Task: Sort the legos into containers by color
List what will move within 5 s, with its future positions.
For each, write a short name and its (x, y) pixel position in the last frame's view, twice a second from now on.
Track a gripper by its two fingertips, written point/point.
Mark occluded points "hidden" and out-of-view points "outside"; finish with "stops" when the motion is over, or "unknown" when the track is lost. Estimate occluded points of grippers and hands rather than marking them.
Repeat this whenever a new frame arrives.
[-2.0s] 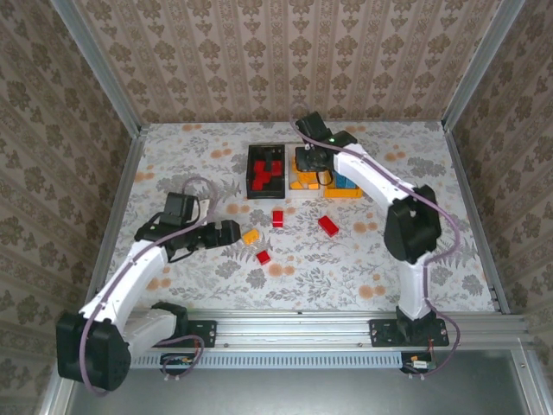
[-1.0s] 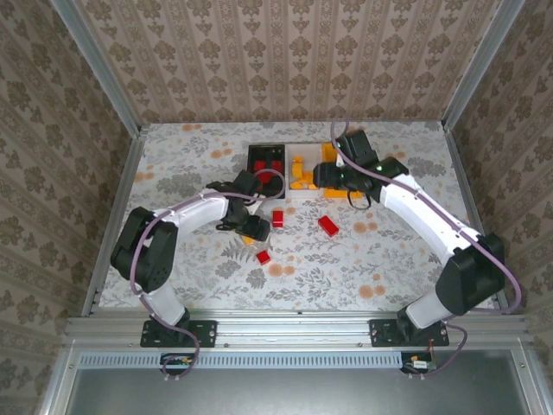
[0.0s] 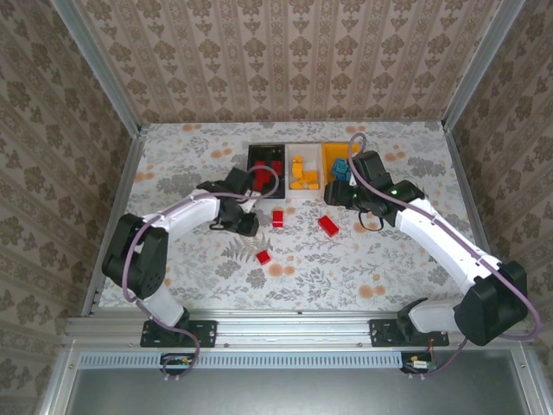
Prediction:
yellow lego brick: hidden hidden (306, 153) (310, 164) (311, 162) hidden hidden hidden hidden hidden hidden
long red lego brick: (327, 226) (327, 226) (327, 226) (327, 226) (326, 224) (316, 214) (306, 205) (294, 195) (276, 184) stops
robot's left gripper: (247, 230)/(253, 232) (280, 151)/(285, 151) (305, 154)/(310, 153) (303, 160)/(315, 157) (272, 154)/(288, 153) (209, 191)/(225, 186) (193, 206)/(211, 201) (194, 216)/(212, 211) stops
robot's right gripper: (330, 193)/(350, 196) (344, 219)/(364, 223) (350, 228)/(370, 232) (349, 230)/(370, 235) (331, 231)/(353, 231) (318, 225)/(335, 222) (320, 228)/(329, 226) (273, 160)/(282, 159) (263, 168)/(272, 167) (257, 167)/(275, 165) (256, 166)/(274, 164)

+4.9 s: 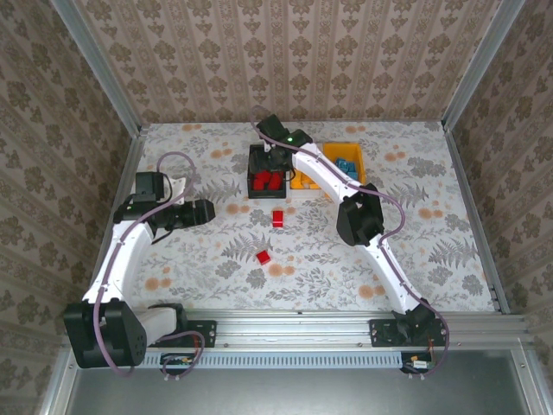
red lego brick: (277, 219) (277, 219) (277, 219) (277, 219) (277, 219) (277, 219) (277, 219) (277, 219) (279, 222) (290, 212) hidden
robot's left gripper: (194, 216)/(213, 212) (194, 216)/(213, 212) (200, 214)/(219, 210) (204, 217)/(223, 213) stops
robot's right gripper: (257, 167)/(274, 166) (254, 141)/(274, 140) (273, 199)/(293, 193) (276, 220)/(296, 217) (269, 215)/(289, 212) (268, 215)/(285, 212) (270, 217)/(284, 215) (271, 217)/(283, 216) (273, 217)/(282, 216) (288, 211)/(297, 210) (261, 149)/(270, 149)

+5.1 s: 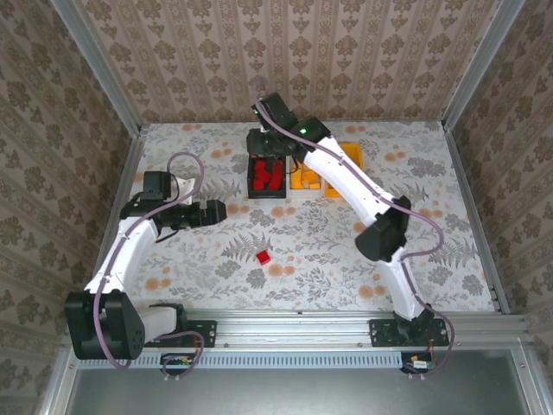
robot's left gripper: (201, 217)/(225, 213) (202, 218)/(226, 214) (202, 218)/(226, 214) (203, 218)/(227, 214) (203, 218)/(227, 214) (211, 218)/(234, 215) (220, 217)/(240, 215) (221, 220)/(242, 218) (212, 221)/(235, 219) stops
robot's right gripper: (254, 144)/(264, 144) (260, 157)/(269, 156) (268, 157)/(278, 157) (266, 161)/(280, 161) (265, 162)/(281, 162) (266, 169)/(285, 169) (288, 209)/(312, 209) (267, 255)/(290, 247) (257, 261)/(275, 252) (265, 258)/(274, 253) (272, 224)/(280, 221)

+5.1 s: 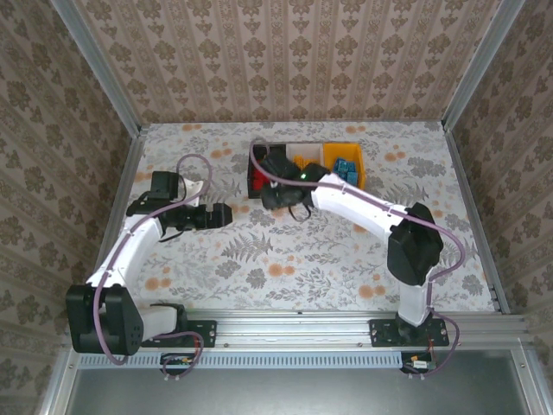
robot's left gripper: (208, 220)/(231, 217) (206, 219)/(229, 216) (206, 219)/(229, 216) (205, 219)/(229, 216) (205, 219)/(229, 216) (206, 219)/(229, 215) (194, 202)/(220, 202) (177, 190)/(209, 193) (159, 202)/(192, 202) (156, 201)/(187, 198) (166, 199)/(196, 198)
robot's right gripper: (268, 201)/(277, 199) (260, 155)/(268, 154) (265, 160)/(273, 159) (261, 161)/(276, 159) (260, 160)/(275, 159) (250, 147)/(266, 150) (279, 162)/(307, 162) (343, 178)/(376, 170) (367, 195)/(398, 191) (366, 189)/(398, 186) (367, 189)/(397, 187)

